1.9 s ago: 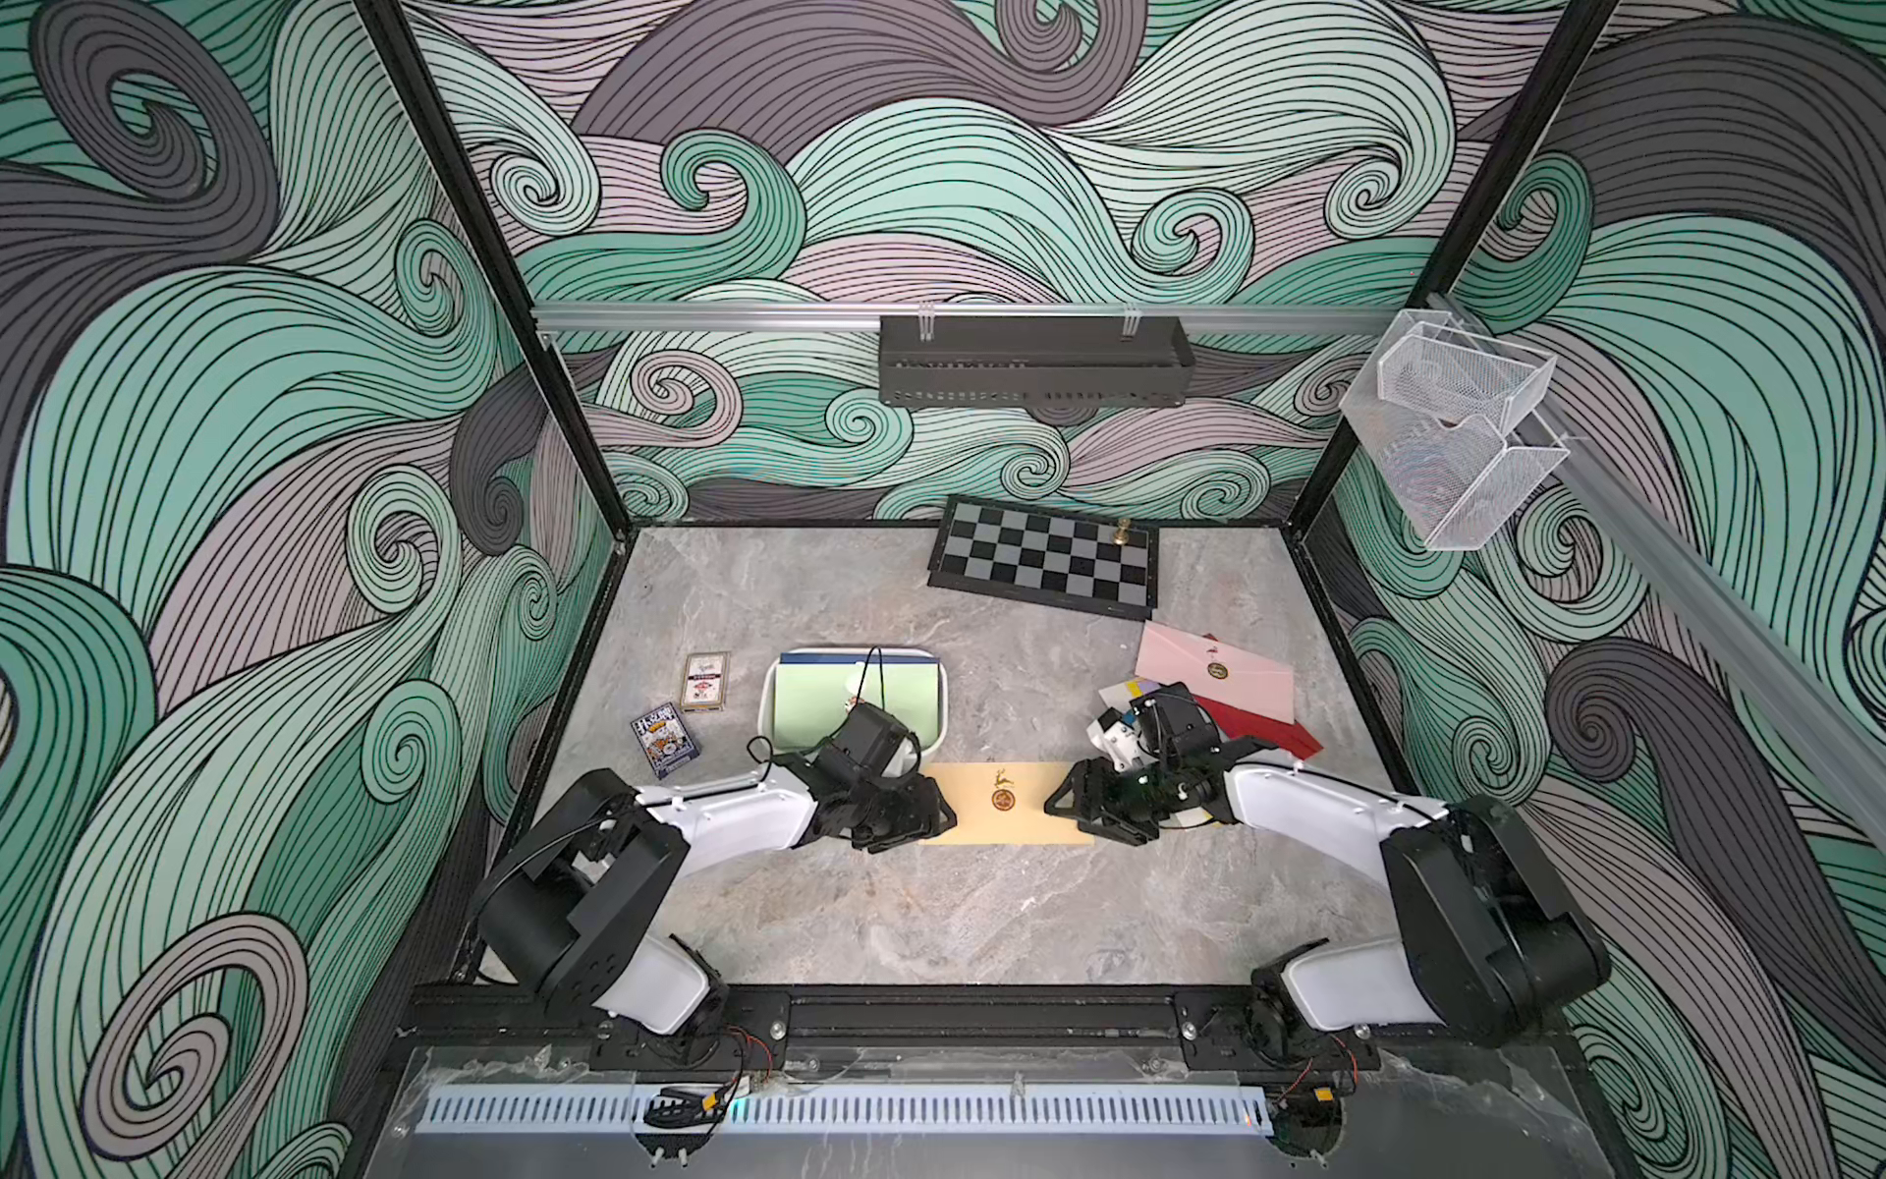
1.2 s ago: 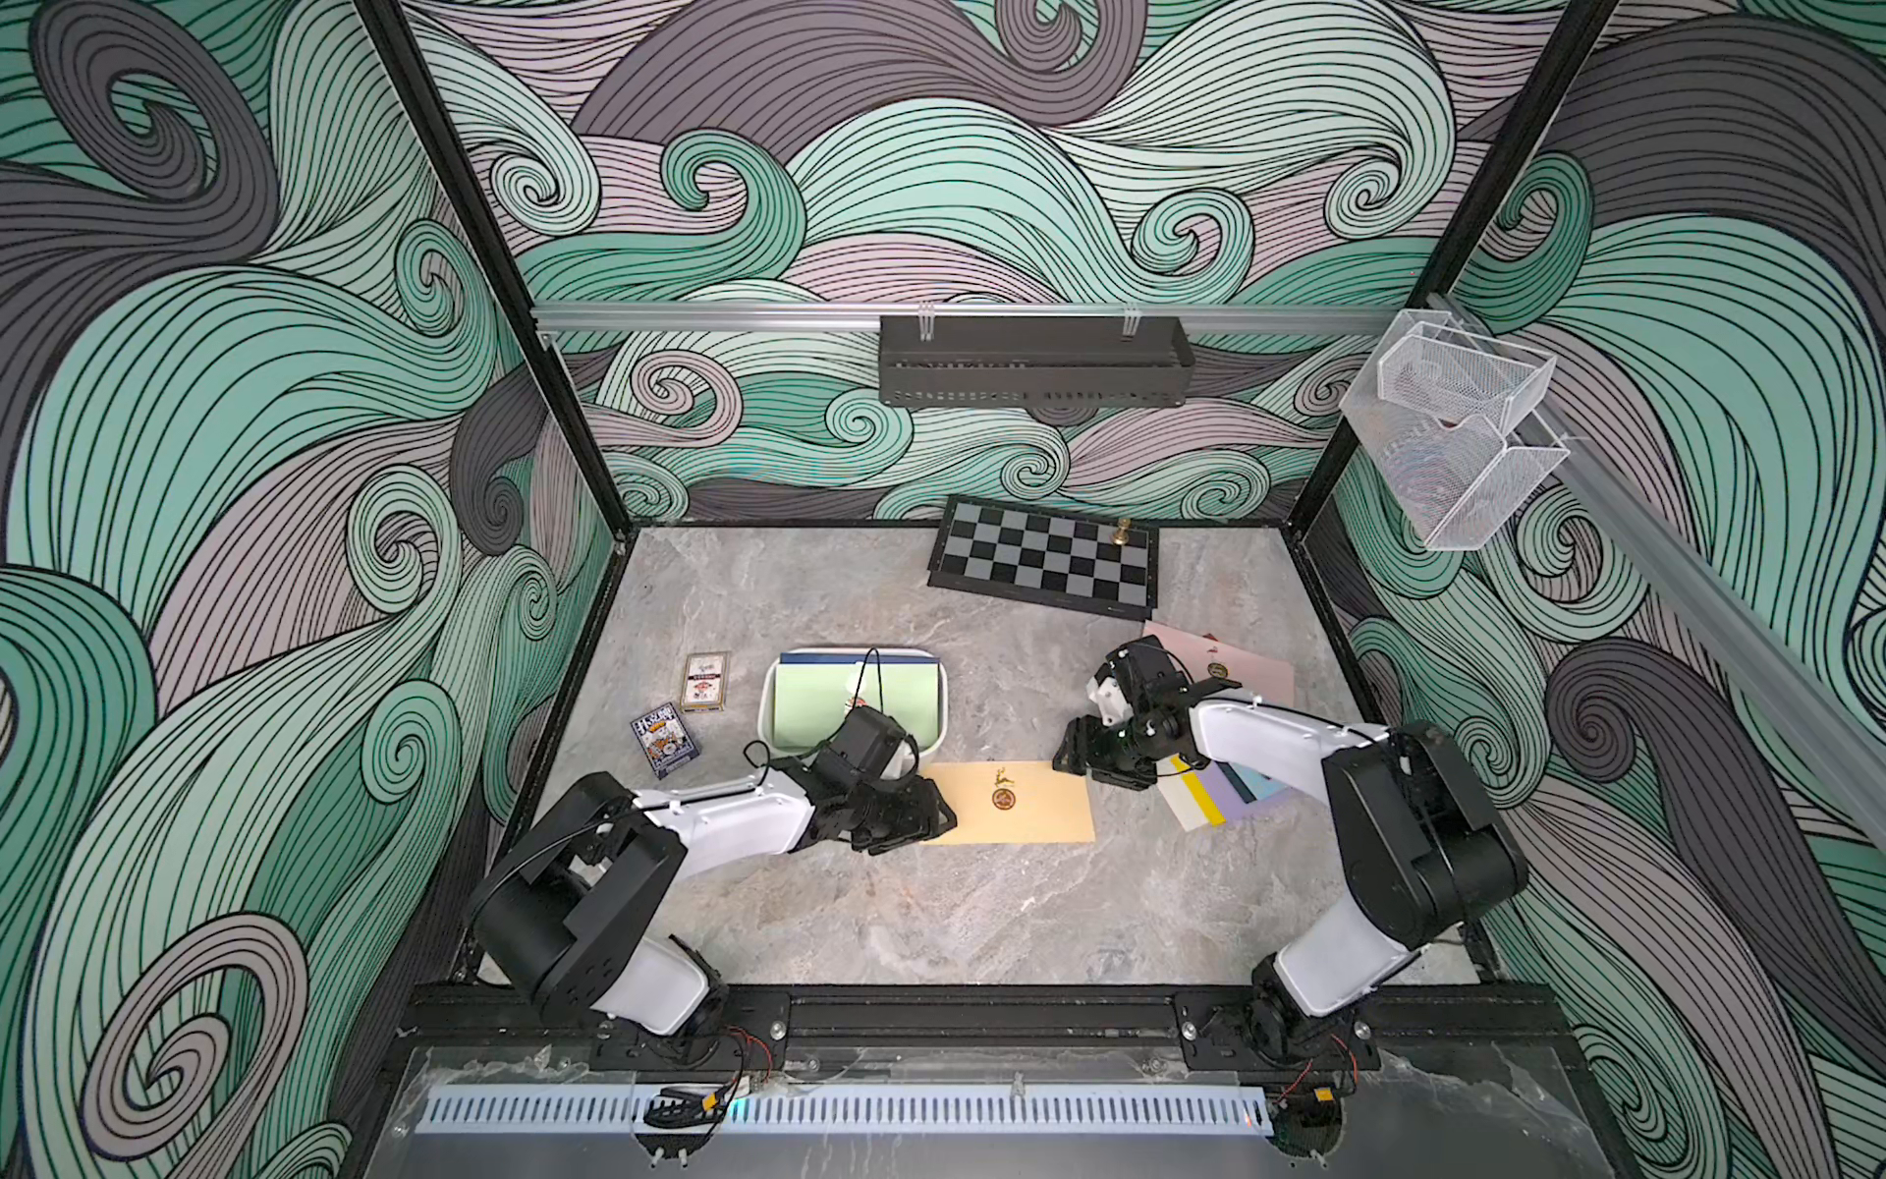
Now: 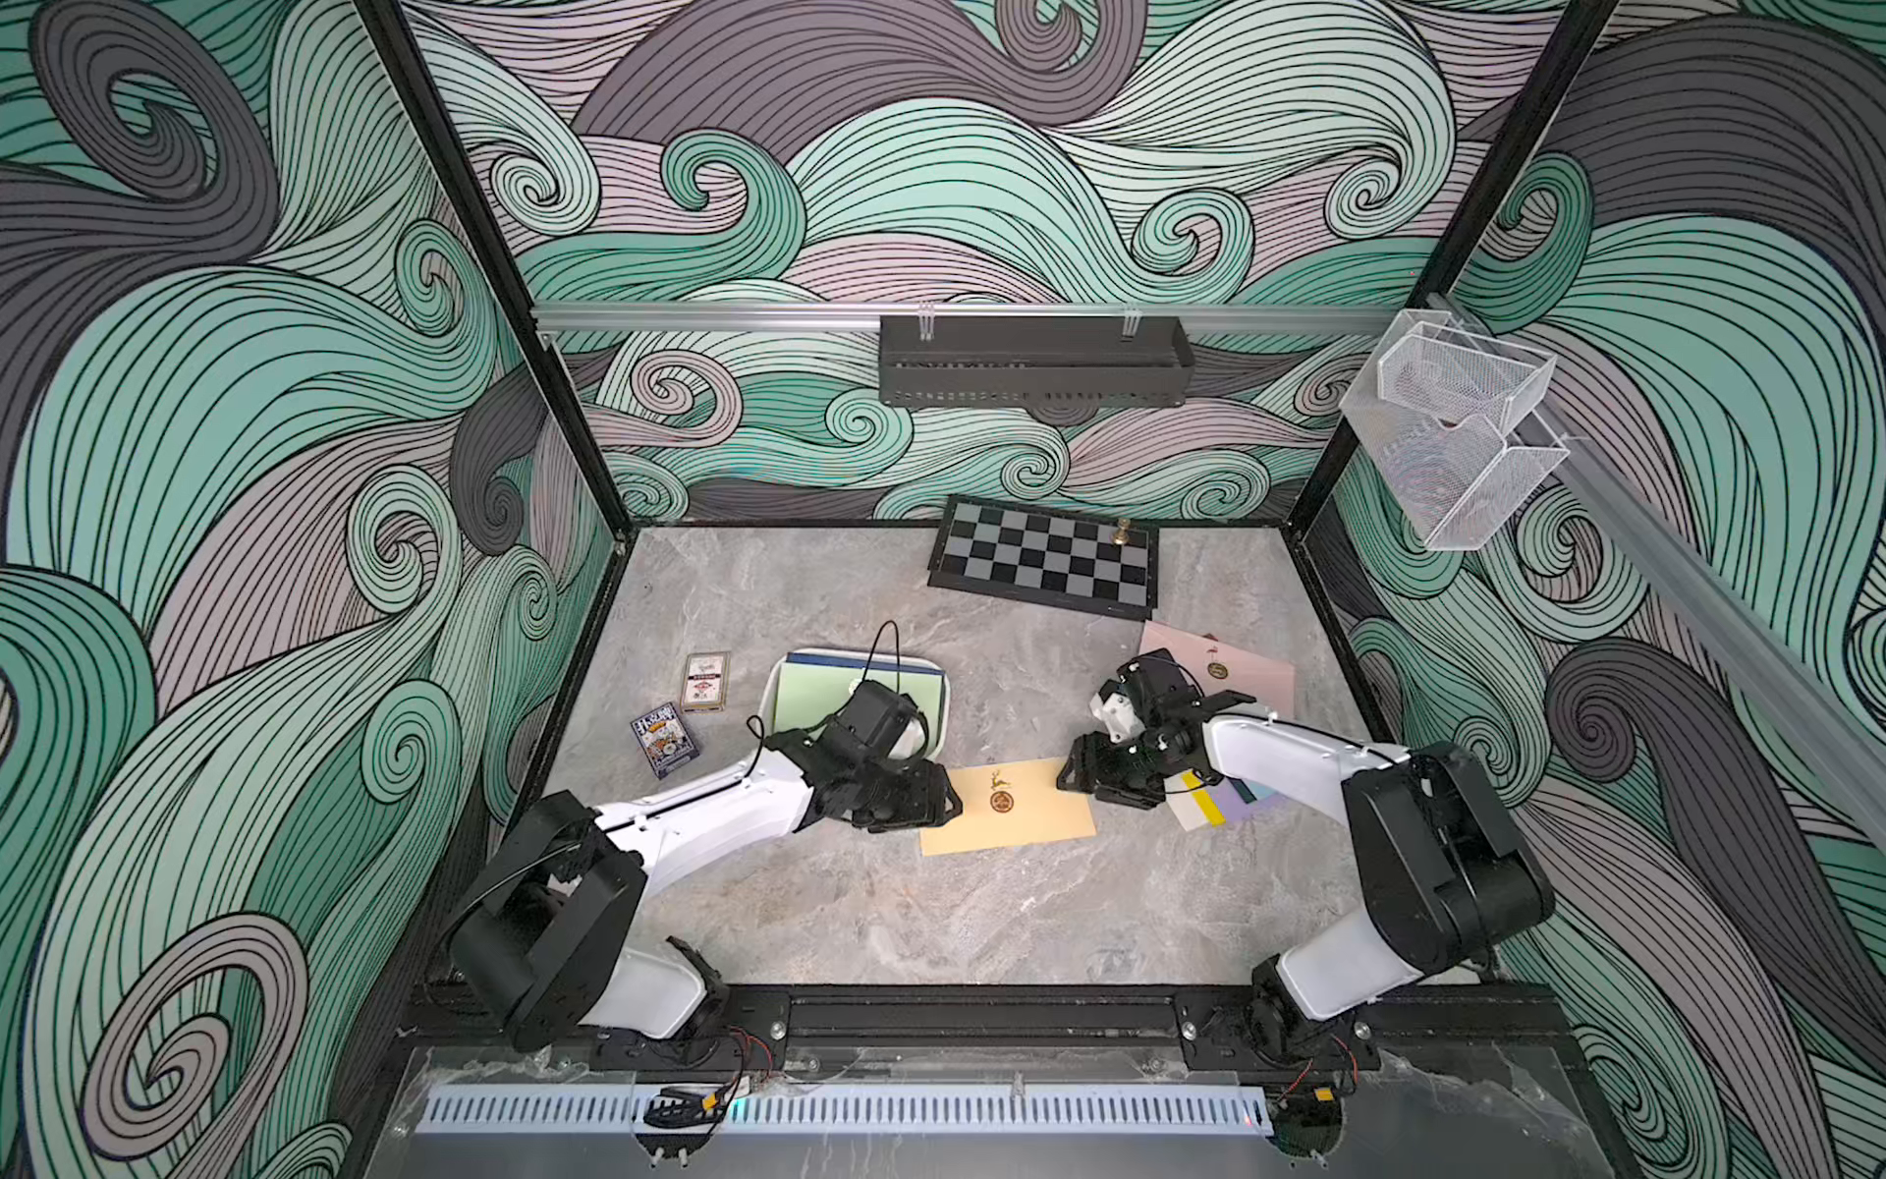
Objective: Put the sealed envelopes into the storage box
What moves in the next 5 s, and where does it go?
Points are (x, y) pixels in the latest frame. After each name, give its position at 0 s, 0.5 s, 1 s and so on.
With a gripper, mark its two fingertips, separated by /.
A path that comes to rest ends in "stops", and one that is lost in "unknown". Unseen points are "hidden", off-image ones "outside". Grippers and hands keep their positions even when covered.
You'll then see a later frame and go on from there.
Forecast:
robot's left gripper: (921, 814)/(960, 809) (902, 765)/(940, 760) (883, 837)/(920, 825) (910, 819)/(945, 805) (914, 821)/(947, 806) (903, 857)/(938, 841) (926, 857)/(960, 842) (937, 856)/(970, 841) (894, 861)/(934, 848) (943, 910)/(979, 902) (953, 850)/(989, 838)
robot's right gripper: (1061, 786)/(1098, 796) (1067, 795)/(1104, 805) (1058, 781)/(1095, 789) (1039, 774)/(1074, 783) (1041, 783)/(1076, 794) (1049, 800)/(1089, 804) (1022, 804)/(1059, 812) (1007, 807)/(1040, 818) (1028, 784)/(1064, 792) (996, 728)/(1031, 728) (1018, 795)/(1053, 794)

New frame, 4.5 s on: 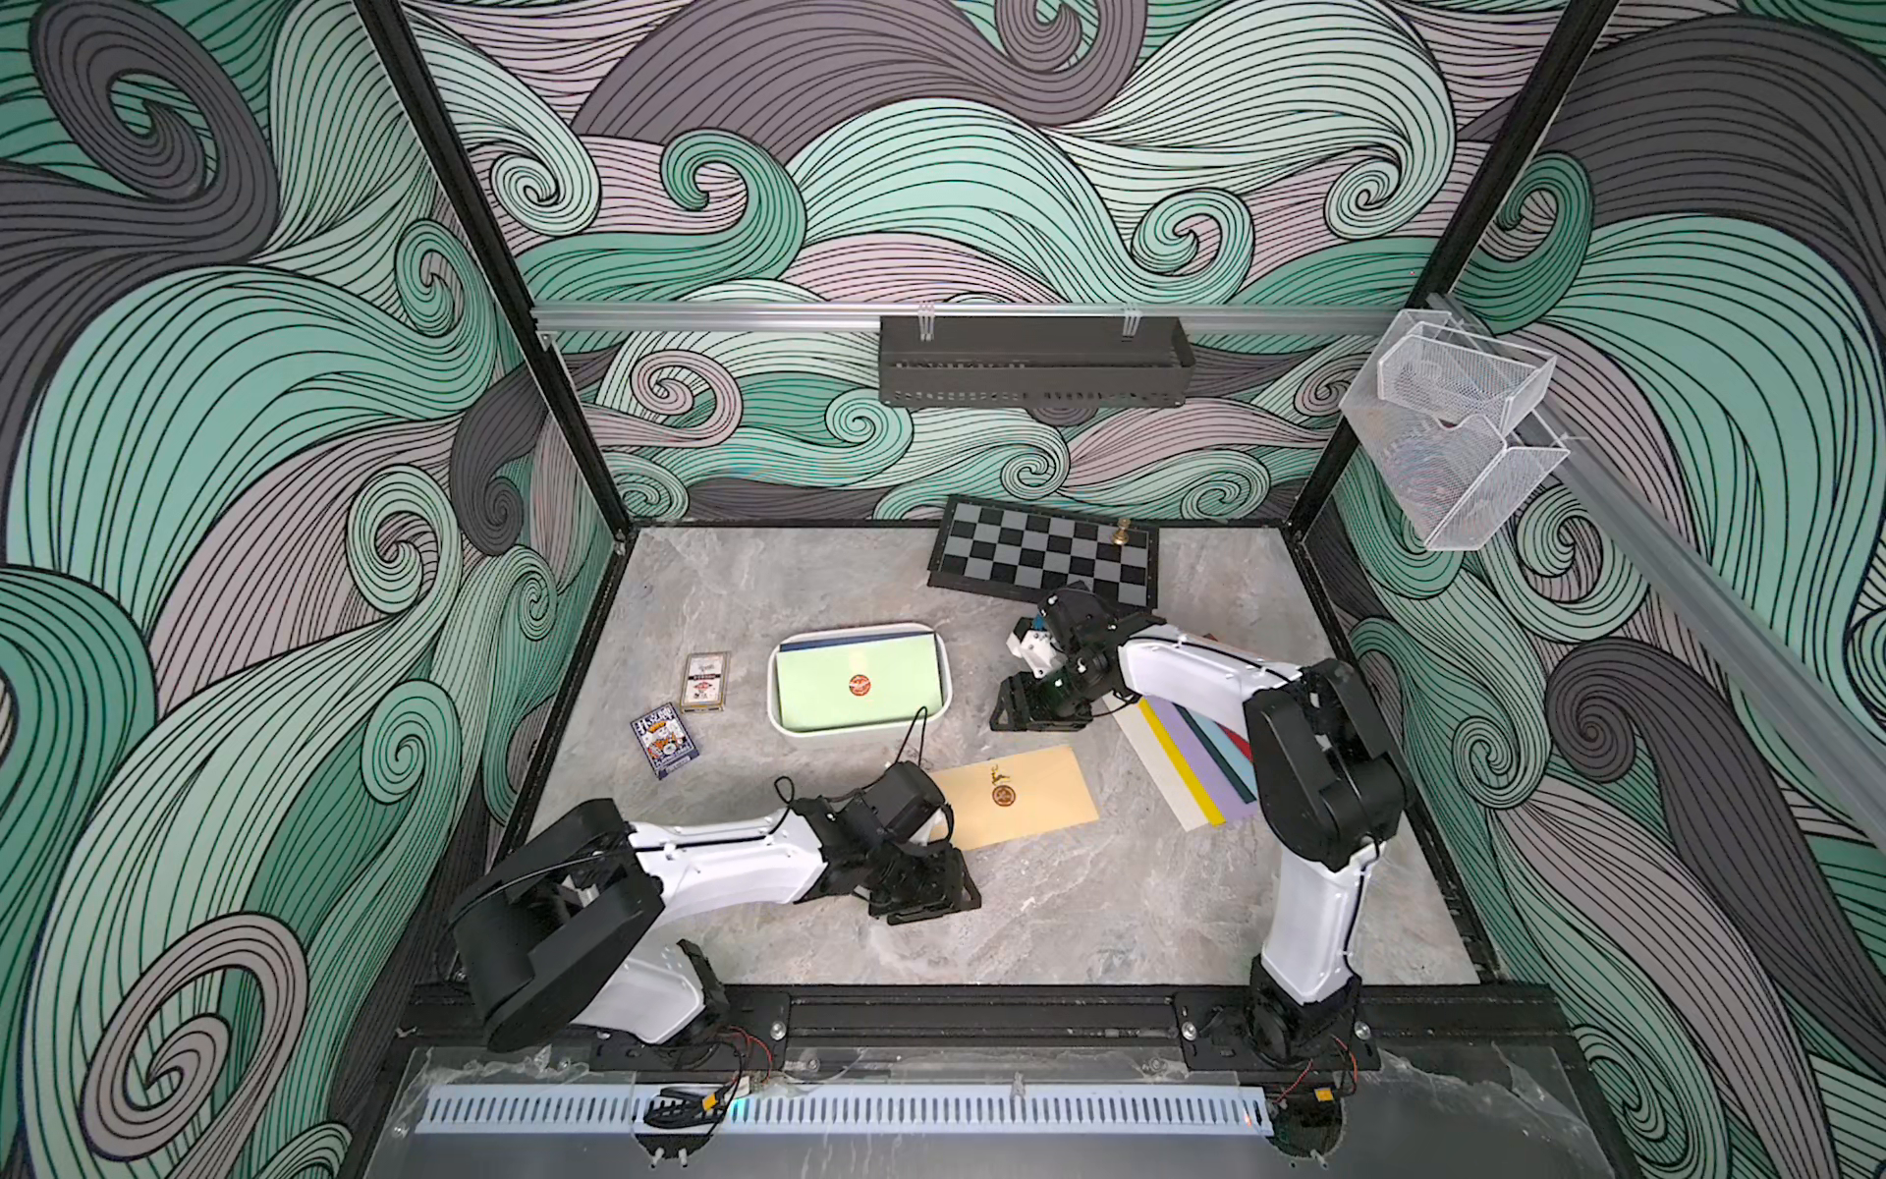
tan sealed envelope: (1008, 799) (1007, 813) (1006, 826) stops
robot's left gripper: (942, 910)/(979, 902) (953, 850)/(989, 838) (921, 855)/(957, 840) (954, 857)/(988, 841) (956, 853)/(989, 838) (934, 836)/(971, 821) (944, 820)/(980, 806) (941, 821)/(976, 807) (907, 792)/(943, 777) (924, 772)/(957, 757) (918, 790)/(949, 775)
robot's right gripper: (996, 728)/(1031, 728) (1018, 795)/(1053, 794) (1014, 827)/(1050, 827) (995, 813)/(1029, 817) (987, 814)/(1017, 822) (994, 795)/(1029, 797) (986, 793)/(1020, 795) (985, 789)/(1017, 794) (991, 771)/(1026, 772) (978, 762)/(1012, 765) (967, 758)/(999, 762)

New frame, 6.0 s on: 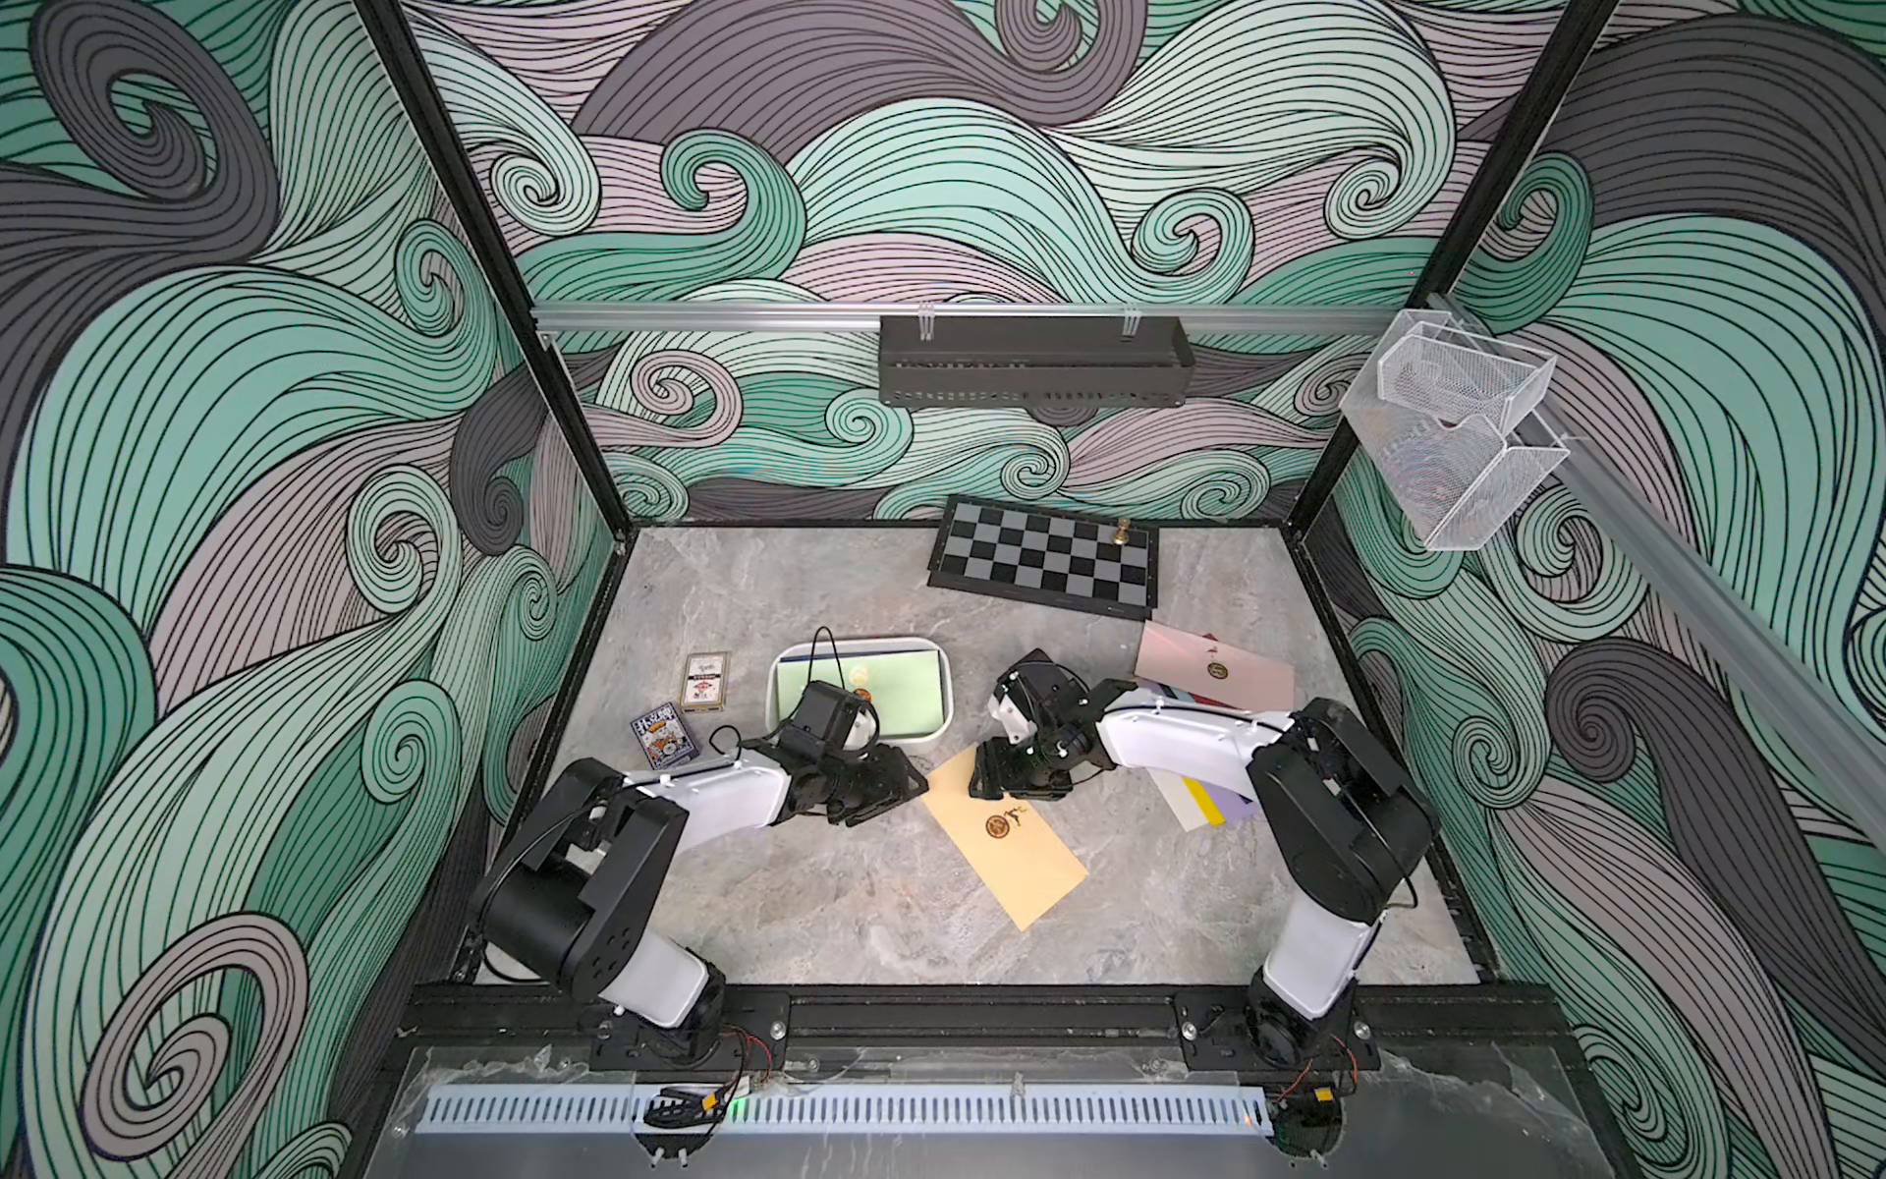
tan sealed envelope: (1002, 840) (1004, 838) (1000, 844) (991, 857) (984, 867) (982, 862) (970, 858) (965, 863) (964, 870) (966, 883) (968, 897)
robot's left gripper: (895, 800)/(926, 785) (892, 783)/(924, 769) (873, 815)/(905, 799) (862, 834)/(895, 816) (865, 853)/(898, 832) (887, 825)/(918, 805) (889, 825)/(920, 806) (860, 811)/(895, 796) (840, 836)/(873, 817) (856, 861)/(887, 840) (879, 846)/(908, 825)
robot's right gripper: (975, 795)/(1013, 795) (983, 795)/(1021, 795) (969, 791)/(1008, 789) (931, 825)/(968, 817) (935, 831)/(973, 820) (953, 819)/(992, 814) (940, 813)/(978, 809) (942, 816)/(976, 811) (912, 839)/(941, 831) (925, 873)/(952, 857) (957, 838)/(992, 831)

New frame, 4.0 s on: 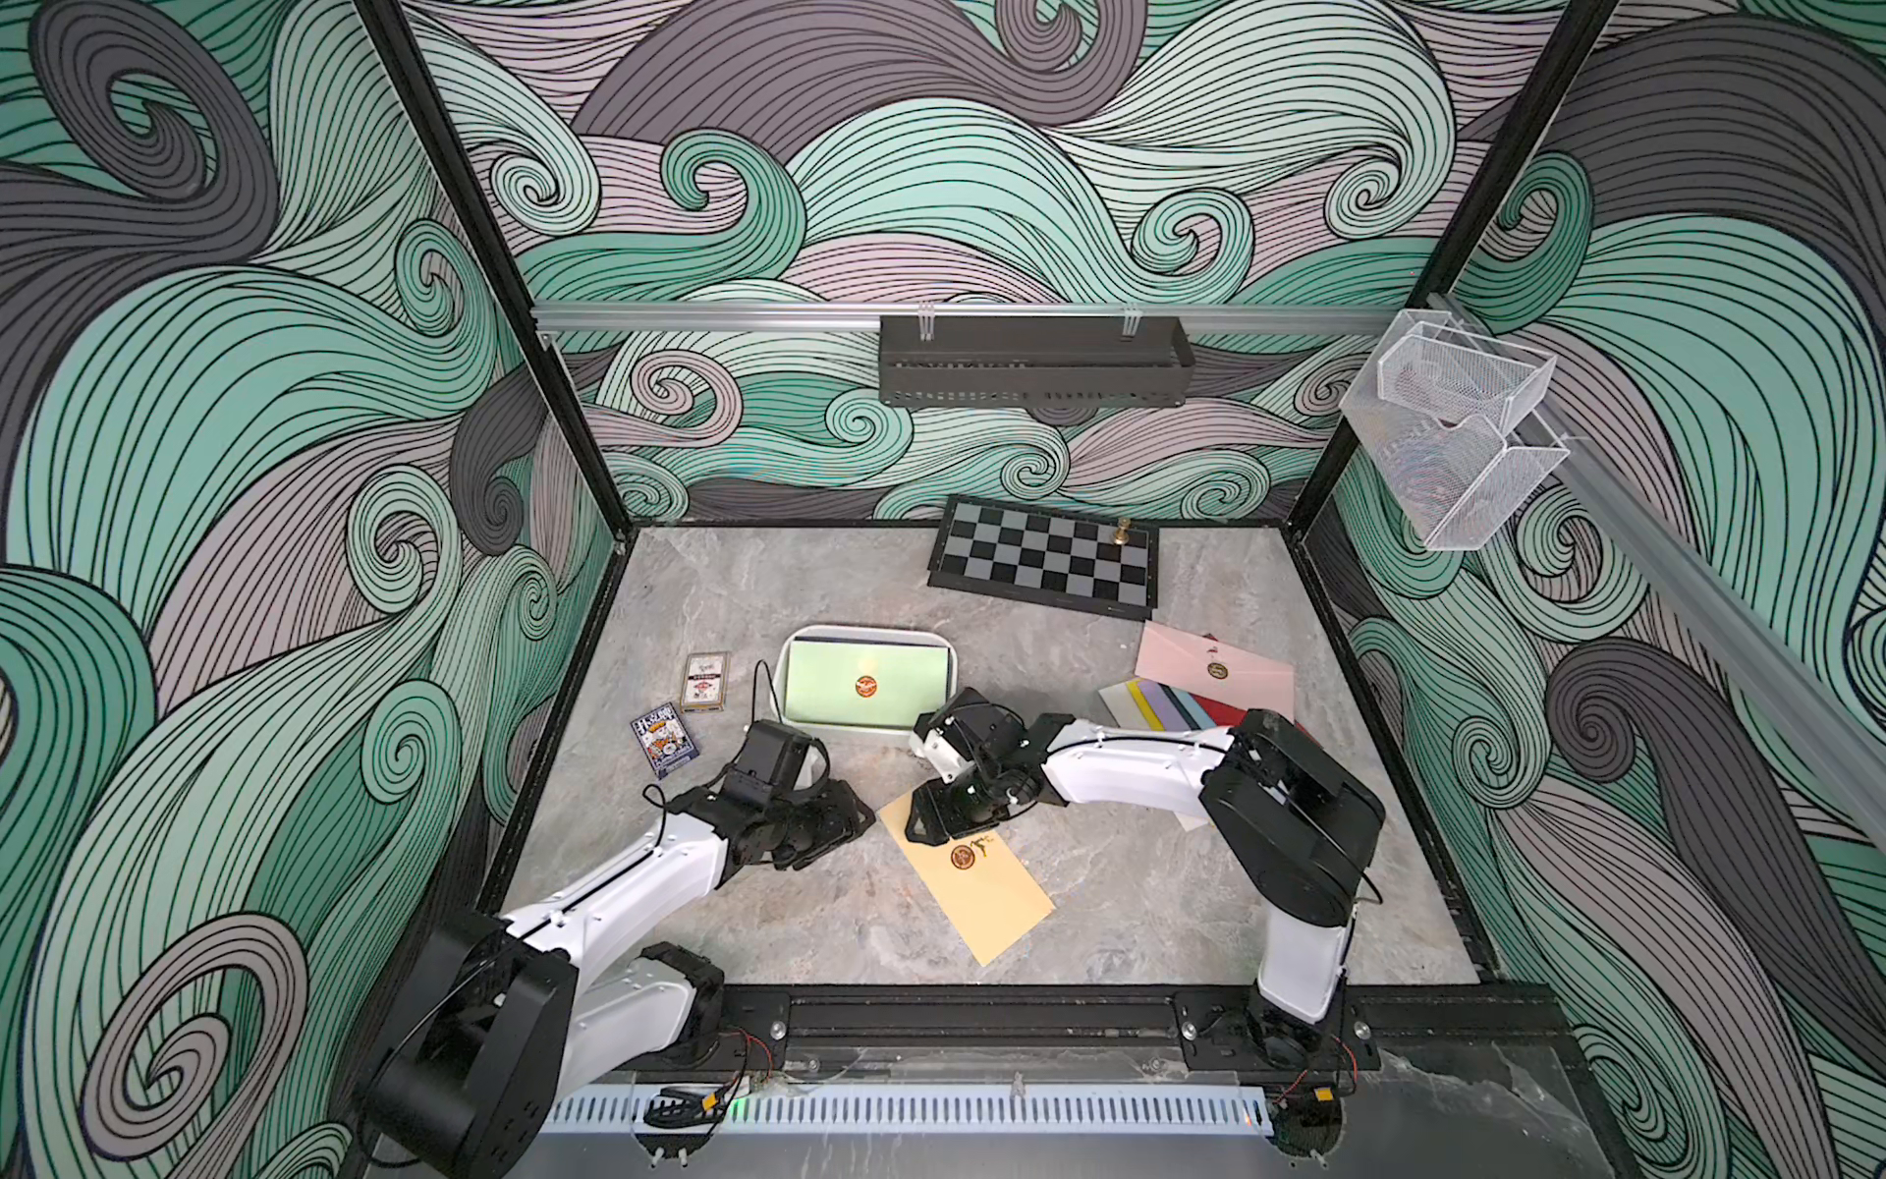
tan sealed envelope: (964, 870) (966, 883) (968, 897) (967, 904) (959, 901) (952, 899) (935, 844) (931, 816) (937, 816) (961, 811) (958, 811)
robot's left gripper: (840, 836)/(873, 817) (856, 861)/(887, 840) (879, 846)/(908, 825) (888, 845)/(915, 824) (866, 848)/(896, 828) (860, 861)/(890, 840) (860, 879)/(890, 858) (856, 783)/(890, 767) (847, 794)/(881, 776) (884, 839)/(916, 823) (889, 849)/(921, 830)
robot's right gripper: (912, 839)/(941, 830) (925, 873)/(952, 857) (957, 838)/(992, 831) (916, 823)/(947, 821) (966, 839)/(1000, 834) (976, 928)/(1012, 918) (962, 819)/(998, 813) (1014, 843)/(1053, 845) (994, 836)/(1034, 845) (999, 801)/(1037, 814) (979, 808)/(1014, 821)

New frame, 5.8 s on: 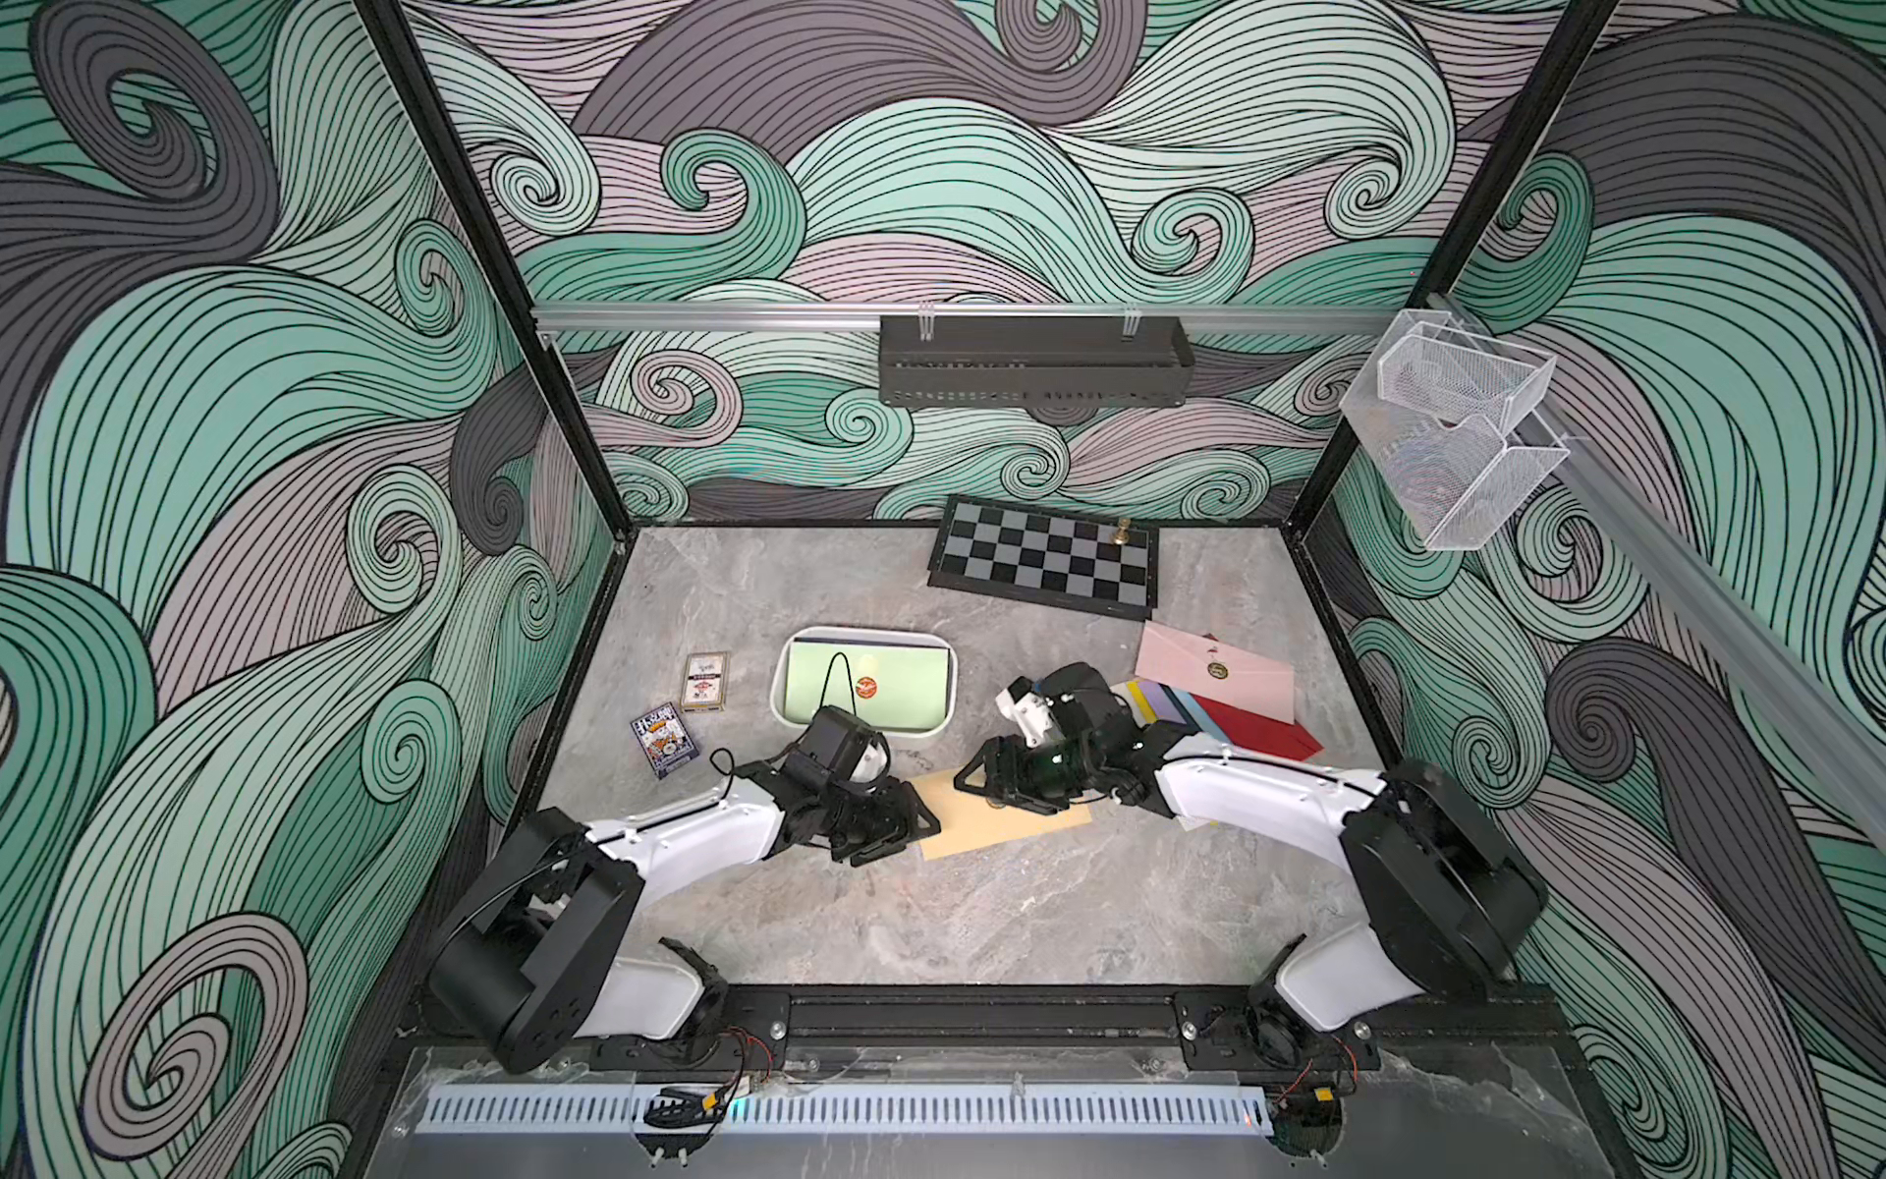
robot's left gripper: (906, 845)/(940, 829) (911, 832)/(945, 815) (929, 820)/(960, 803) (933, 820)/(964, 802) (898, 830)/(934, 815) (918, 793)/(954, 782) (930, 786)/(966, 777) (981, 882)/(1019, 878) (966, 819)/(1004, 814) (986, 815)/(1022, 809) (989, 815)/(1024, 809)
robot's right gripper: (958, 788)/(990, 798) (1044, 776)/(1083, 784) (1008, 782)/(1037, 797) (993, 796)/(1019, 813) (1032, 766)/(1068, 775) (1040, 866)/(1079, 878) (1033, 805)/(1069, 823) (1055, 761)/(1088, 781) (1045, 818)/(1081, 836) (1036, 821)/(1069, 841) (1033, 794)/(1059, 814)

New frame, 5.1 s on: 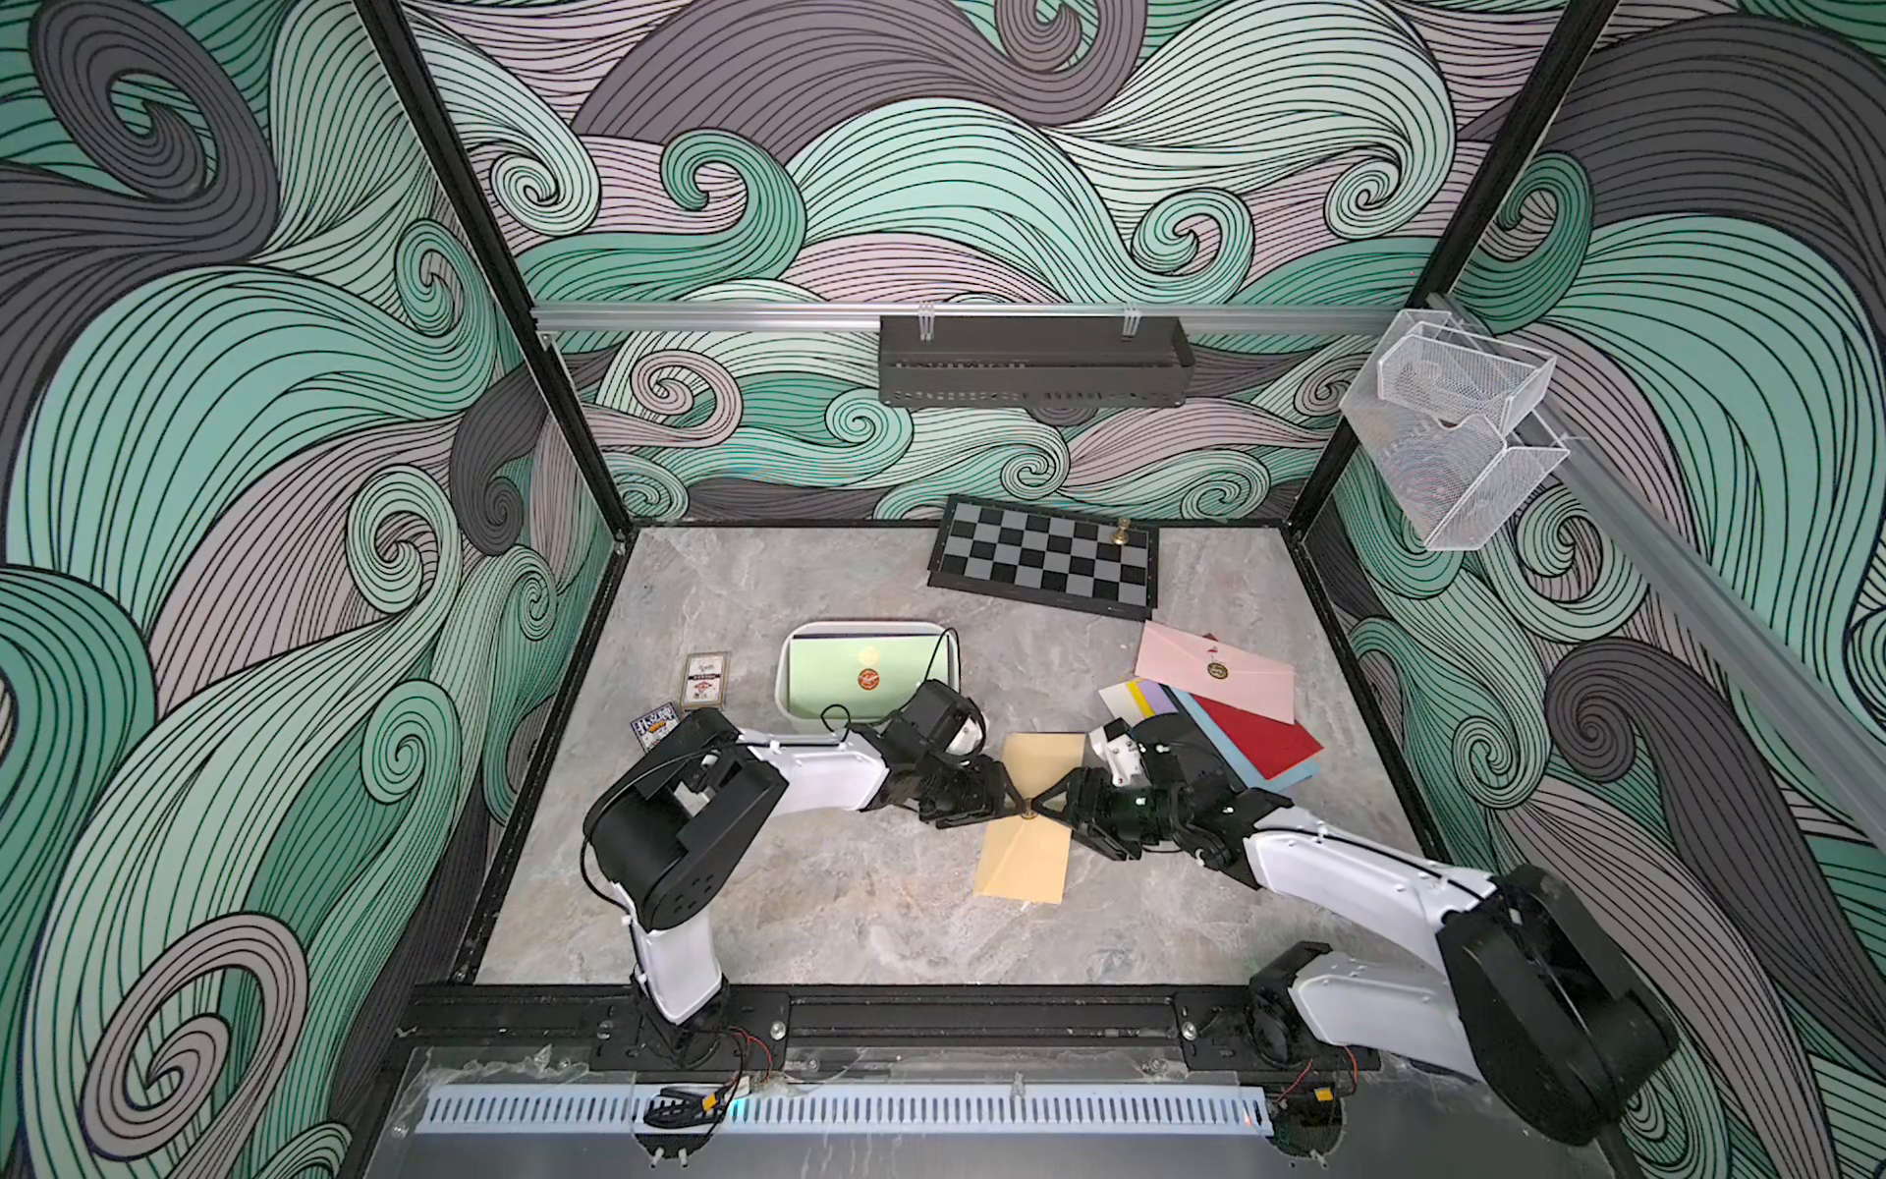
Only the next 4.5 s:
tan sealed envelope: (1031, 816) (1028, 774) (1022, 732) (1004, 695) (967, 666) (902, 649) (863, 655) (865, 680) stops
robot's left gripper: (989, 815)/(1024, 809) (947, 803)/(982, 793) (973, 746)/(999, 742) (995, 740)/(997, 740) (948, 642)/(951, 645) (873, 645)/(874, 648) (859, 666)/(860, 669) (864, 677)/(864, 682) (858, 594)/(864, 636) (801, 563)/(875, 604)
robot's right gripper: (1034, 808)/(1059, 826) (1043, 785)/(1043, 785) (1038, 764)/(1038, 764) (1029, 768)/(1031, 765) (1064, 777)/(1085, 773) (1071, 791)/(1093, 788) (1070, 801)/(1093, 799) (1068, 803)/(1090, 803) (1067, 803)/(1090, 803) (1092, 745)/(1126, 754)

